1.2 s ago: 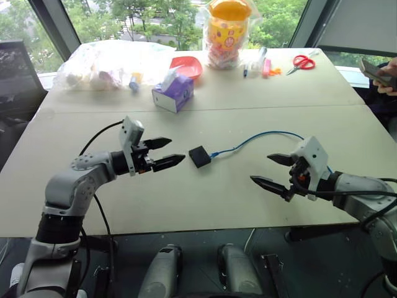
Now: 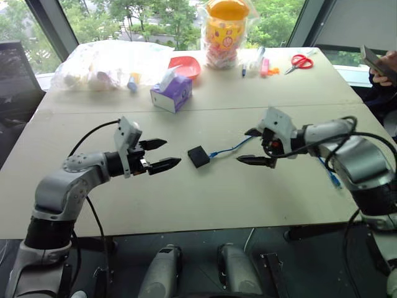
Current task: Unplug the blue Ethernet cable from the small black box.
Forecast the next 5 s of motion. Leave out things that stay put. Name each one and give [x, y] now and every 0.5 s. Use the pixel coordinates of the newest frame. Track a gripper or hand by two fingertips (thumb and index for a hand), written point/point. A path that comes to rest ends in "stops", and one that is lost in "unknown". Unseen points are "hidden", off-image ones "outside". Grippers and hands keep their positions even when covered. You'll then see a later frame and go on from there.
small black box: [199, 156] [196, 155] [191, 152] [191, 138] [190, 126] [189, 129] [189, 133] [190, 135] [191, 138] [192, 143] [191, 147]
blue Ethernet cable: [278, 143] [275, 145] [272, 147] [271, 145] [270, 144] [270, 145] [270, 147] [271, 147] [271, 148] [272, 150] [271, 152]
smartphone: [379, 65] [370, 64] [362, 63] [368, 66] [371, 68] stops
left gripper: [167, 142]/[181, 159] [164, 143]/[179, 161] [160, 143]/[176, 161] [172, 136]/[185, 150] [182, 132]/[193, 142] [187, 132]/[194, 141] [192, 132]/[195, 139] [193, 133]/[196, 140] [195, 136]/[197, 144] [196, 140]/[198, 148] [195, 144]/[196, 152]
right gripper: [244, 133]/[236, 158] [223, 140]/[219, 156] [207, 150]/[206, 156] [209, 136]/[209, 141] [210, 124]/[210, 132] [211, 122]/[207, 141] [211, 120]/[205, 150] [207, 131]/[202, 149] [204, 140]/[202, 148] [204, 145]/[202, 152] [204, 150]/[201, 155]
human hand: [380, 60]/[370, 71] [371, 58]/[362, 69] [363, 56]/[354, 68] [369, 61]/[360, 71] [372, 64]/[363, 73] stops

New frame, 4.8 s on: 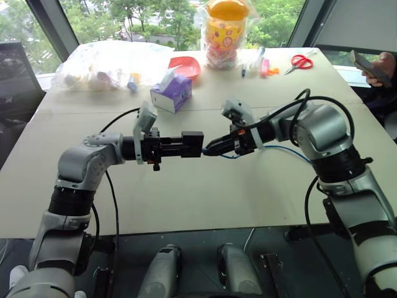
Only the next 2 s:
small black box: [192, 144] [188, 150] [172, 153] [181, 146] [185, 140]
blue Ethernet cable: [272, 151] [269, 154] [297, 145] [296, 143] [294, 142]
left gripper: [197, 142]/[198, 150] [192, 148]/[193, 156] [177, 150]/[177, 159] [180, 145]/[186, 157] [178, 140]/[192, 157]
right gripper: [205, 147]/[203, 153] [202, 153]/[199, 159] [239, 132]/[238, 137] [248, 137]/[241, 145] [259, 149]/[245, 161]

